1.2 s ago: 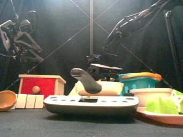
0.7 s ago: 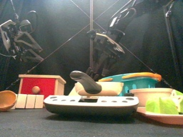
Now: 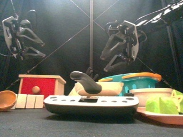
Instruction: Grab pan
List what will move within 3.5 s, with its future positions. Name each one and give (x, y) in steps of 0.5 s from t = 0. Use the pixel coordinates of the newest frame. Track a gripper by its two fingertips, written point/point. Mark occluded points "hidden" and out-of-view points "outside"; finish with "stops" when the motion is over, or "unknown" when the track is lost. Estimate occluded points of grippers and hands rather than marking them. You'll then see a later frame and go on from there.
left gripper: (44, 45)/(45, 56) (47, 48)/(47, 58) (50, 51)/(48, 61) (53, 53)/(50, 63) (55, 54)/(54, 64) (57, 56)/(57, 65) (59, 58)/(59, 65) (57, 60)/(58, 67)
right gripper: (102, 59)/(105, 70) (106, 51)/(107, 63) (110, 44)/(109, 56) (114, 36)/(111, 49) (110, 56)/(112, 67) (107, 72)/(114, 80) (108, 80)/(116, 85) (111, 87)/(116, 89)

